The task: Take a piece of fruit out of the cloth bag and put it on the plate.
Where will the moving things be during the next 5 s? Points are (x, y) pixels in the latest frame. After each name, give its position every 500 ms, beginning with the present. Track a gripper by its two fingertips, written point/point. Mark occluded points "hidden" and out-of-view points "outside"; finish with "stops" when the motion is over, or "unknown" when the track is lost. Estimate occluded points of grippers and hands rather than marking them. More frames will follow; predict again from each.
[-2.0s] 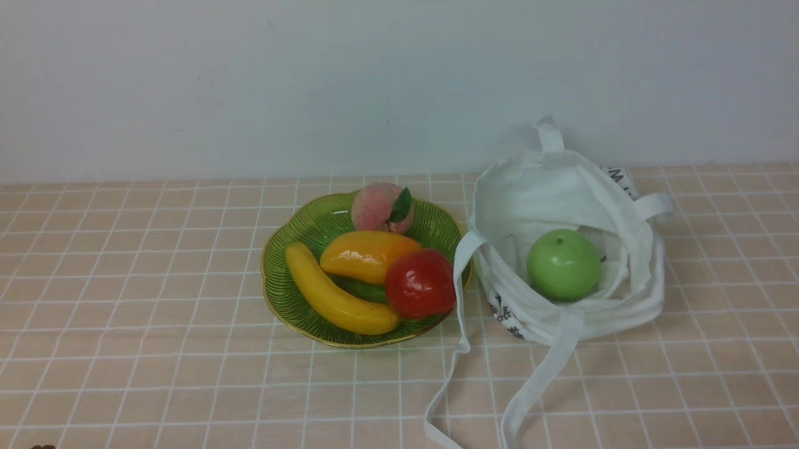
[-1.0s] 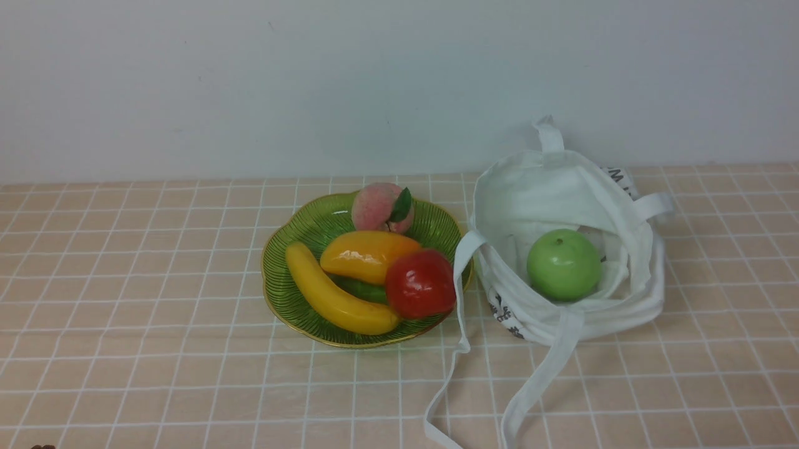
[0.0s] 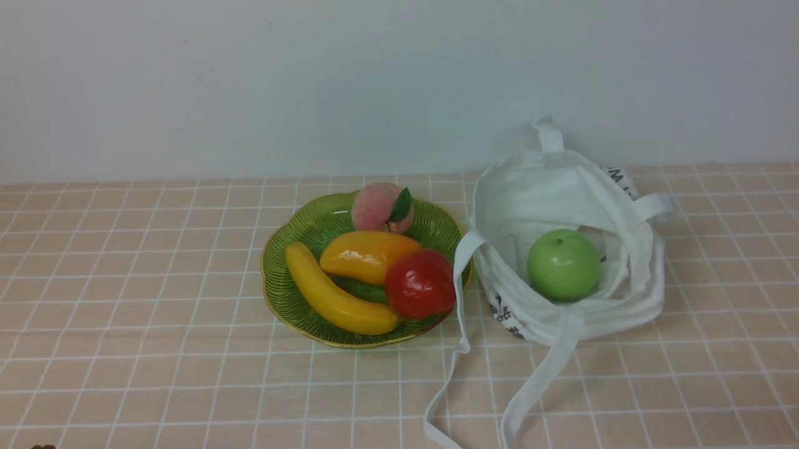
green apple: (563, 264) (563, 264) (563, 264) (562, 263) (562, 261) (550, 239) (467, 161) (349, 228) (267, 254) (276, 254) (276, 254)
robot's right gripper: outside outside (679, 304)/(685, 303) (551, 247)/(605, 233) (537, 253)/(587, 236) (540, 244)/(586, 228) (441, 128)/(484, 126) (344, 209)/(386, 191) (353, 211)/(392, 179) (457, 47)/(465, 41) (630, 33)/(630, 33)

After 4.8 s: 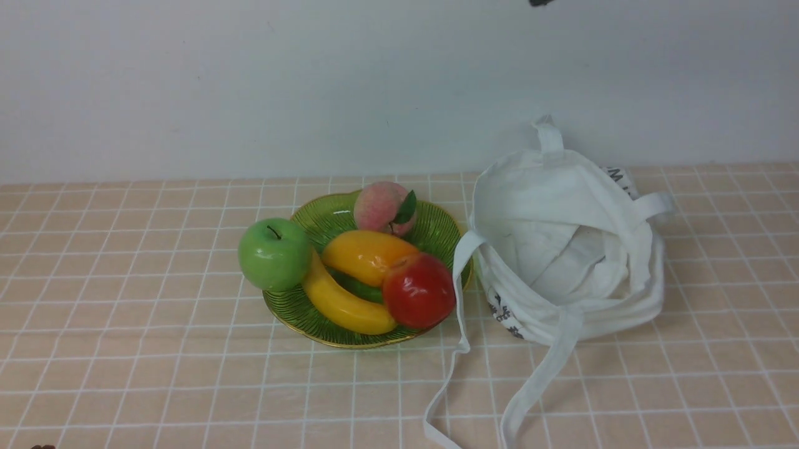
robot's right gripper: outside (779, 164)/(780, 164) outside outside outside outside outside outside stops

